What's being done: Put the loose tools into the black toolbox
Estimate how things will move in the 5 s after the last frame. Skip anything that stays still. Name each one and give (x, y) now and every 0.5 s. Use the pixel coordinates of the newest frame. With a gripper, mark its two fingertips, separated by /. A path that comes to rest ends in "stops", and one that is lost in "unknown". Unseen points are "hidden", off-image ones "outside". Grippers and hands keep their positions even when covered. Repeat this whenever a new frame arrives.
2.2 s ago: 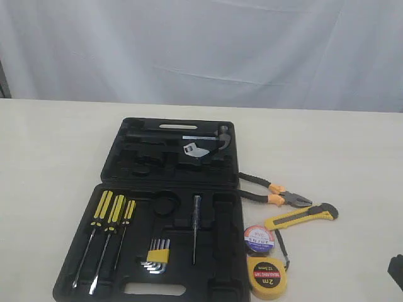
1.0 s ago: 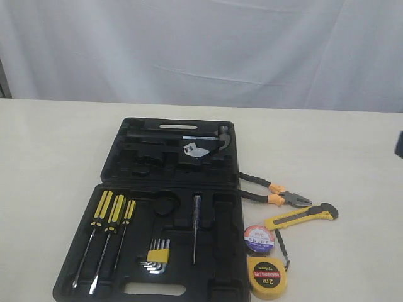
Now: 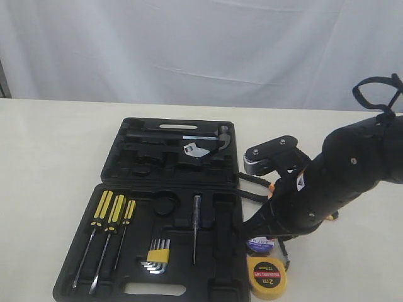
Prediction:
roll of PVC electrical tape: (259, 240) (259, 240) hidden hidden hidden hidden hidden hidden hidden (173, 193) (166, 199)
robot's right gripper: (267, 231)/(278, 226) (254, 232)/(285, 216) (255, 246)/(284, 228) (251, 241)/(281, 224) (251, 243)/(280, 226) (250, 250)/(278, 233) (251, 249)/(277, 233) (250, 218)/(279, 205) (177, 181)/(208, 164) (159, 210)/(187, 194) (154, 211)/(180, 194)

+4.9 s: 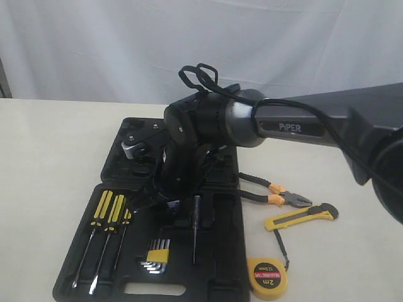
robot's right gripper: (155, 212)/(181, 195) (149, 210)/(177, 194) (149, 213)/(176, 198) (150, 212)/(176, 196) (146, 213)/(177, 194) (142, 198)/(174, 180) (164, 194)/(164, 194) (164, 202)/(164, 202) (160, 201)/(161, 201) (156, 180)/(156, 180) (161, 182)/(161, 182)

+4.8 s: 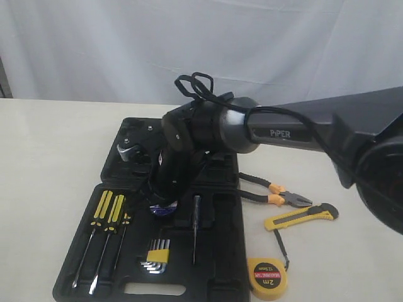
robot's right gripper: (163, 201)/(163, 201) (168, 151)/(168, 151) (239, 175)/(239, 175) (325, 270)/(325, 270) (277, 258)/(277, 258) (302, 227)/(302, 227) (311, 212)/(311, 212) (296, 211)/(296, 211) (292, 205)/(292, 205) (289, 207)/(289, 207) (292, 211)/(292, 211)

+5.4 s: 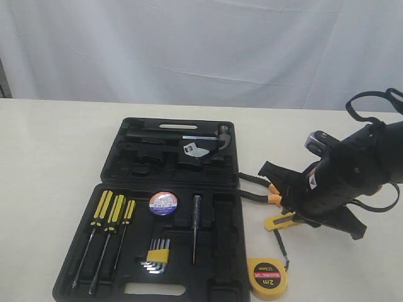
yellow utility knife: (302, 216) (302, 216) (302, 216) (302, 216) (302, 216) (304, 221) (306, 225) (311, 228) (317, 232) (324, 222) (307, 193)
robot's right gripper: (288, 208)/(297, 215) (274, 195)/(314, 229) (286, 208)/(327, 238) (284, 198)/(323, 226) (290, 207)/(334, 231) (290, 213)/(336, 234) (288, 231)/(336, 249) (298, 234)/(325, 244) (305, 240)/(324, 246) (312, 234)/(331, 238) (297, 191)/(318, 192)

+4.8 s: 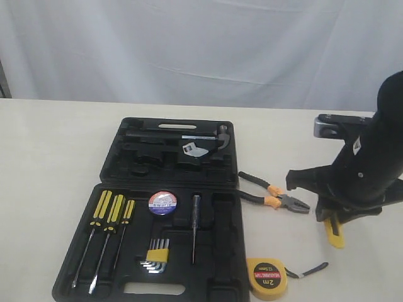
yellow utility knife: (329, 216) (270, 204) (231, 219) (225, 230) (222, 235) stops
robot's right gripper: (320, 215)/(341, 217) (248, 167)/(268, 167) (225, 226)/(244, 224) (213, 235)/(232, 235) (215, 236)/(233, 237) (202, 229)/(240, 232) (219, 218)/(221, 218) (220, 233)/(220, 233) (215, 218)/(216, 218) (222, 200)/(222, 200) (279, 177)/(280, 177)

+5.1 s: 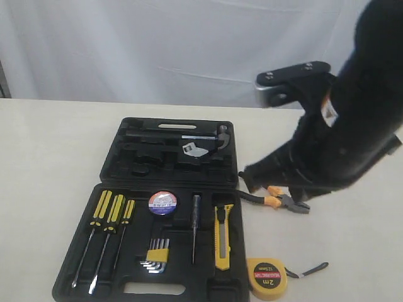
robot's right gripper: (297, 192)/(297, 192) (290, 255)/(290, 255) (280, 253)/(280, 253) (277, 271)/(284, 259) (264, 298)/(278, 239) (264, 298)/(278, 239) outside/(285, 242) (284, 300)/(284, 236) outside/(266, 250) outside/(265, 260) (285, 290)/(275, 248)

